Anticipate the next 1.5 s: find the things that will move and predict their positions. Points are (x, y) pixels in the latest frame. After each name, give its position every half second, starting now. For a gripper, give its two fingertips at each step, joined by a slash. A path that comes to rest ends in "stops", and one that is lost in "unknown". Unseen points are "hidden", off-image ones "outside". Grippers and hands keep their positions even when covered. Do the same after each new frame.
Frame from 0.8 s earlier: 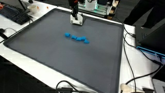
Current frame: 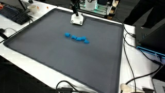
gripper: (79, 10)/(78, 16) (77, 1)/(79, 7) outside outside

